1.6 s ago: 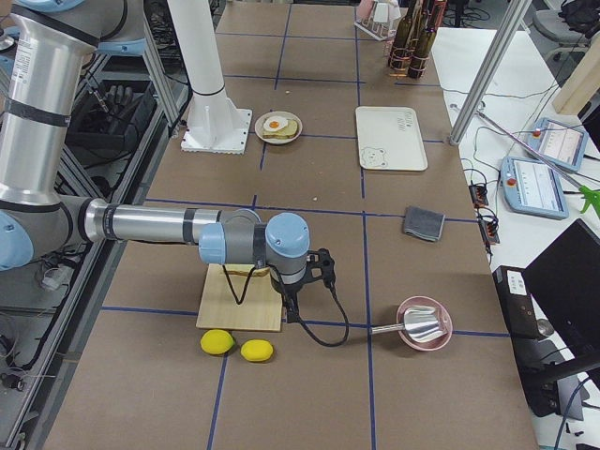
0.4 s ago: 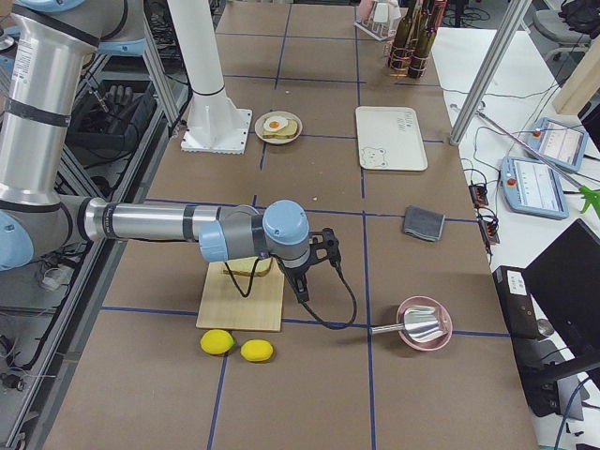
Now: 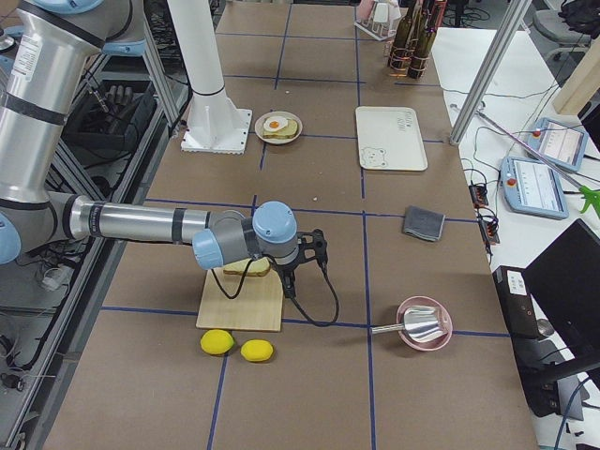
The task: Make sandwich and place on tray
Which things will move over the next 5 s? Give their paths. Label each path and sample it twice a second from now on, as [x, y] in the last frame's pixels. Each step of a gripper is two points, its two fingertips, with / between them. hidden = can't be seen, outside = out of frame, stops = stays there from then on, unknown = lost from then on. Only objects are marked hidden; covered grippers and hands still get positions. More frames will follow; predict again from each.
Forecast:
plain bread slice: [247, 265] [247, 265] [247, 265] [247, 265] [247, 265] [247, 264] [249, 250] [251, 235] hidden hidden hidden
robot's right gripper: [286, 259]/[289, 290] [274, 255]/[272, 281] [267, 258]/[265, 281] [261, 260]/[259, 280] [259, 265]/[257, 278] [257, 268]/[257, 274] [256, 265]/[256, 268] [259, 241]/[259, 242] [276, 211]/[276, 213] [303, 165]/[304, 166] [303, 135]/[303, 136]

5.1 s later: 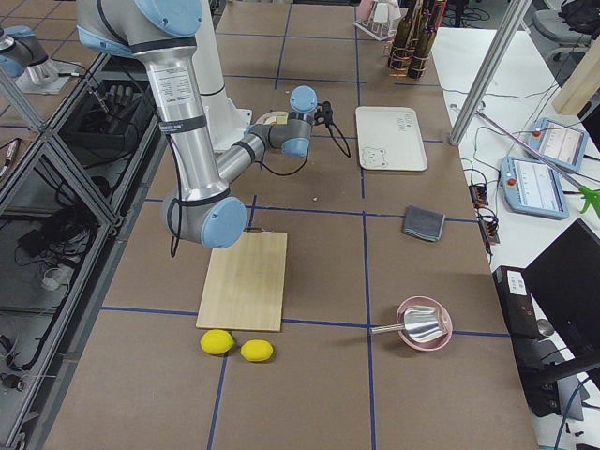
robot's left gripper: outside outside outside outside outside outside [343, 21]/[333, 24] [322, 68]/[318, 71] [301, 96]/[300, 100] [291, 110]/[290, 113] [285, 115]/[283, 118]
robot's right gripper: [301, 132]/[301, 133] [289, 126]/[289, 128] [287, 128]/[287, 129] [293, 124]/[294, 135] [318, 126]/[321, 145] [337, 164]/[346, 183] [327, 233]/[339, 258] [287, 288]/[291, 321] [279, 296]/[280, 330] stops

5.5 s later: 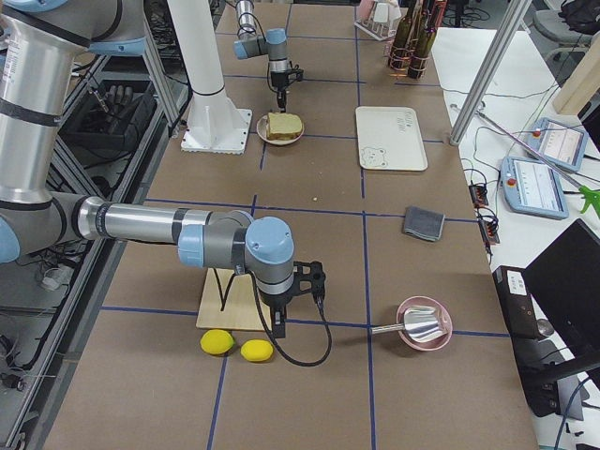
plain bread slice: [284, 124] [292, 120] [332, 123] [372, 126] [392, 128] stops
round white plate: [280, 128] [288, 125] [328, 127] [369, 129] [389, 130] stops
bread slice with fried egg: [282, 129] [290, 126] [330, 128] [370, 130] [390, 132] stops
robot's left gripper: [283, 117]/[283, 117] [288, 112]/[288, 113] [327, 106]/[327, 106] [376, 108]/[377, 109] [389, 116]/[389, 116] [393, 91]/[392, 98] [375, 45]/[371, 54] [358, 10]/[351, 19] outside/[325, 6] outside outside

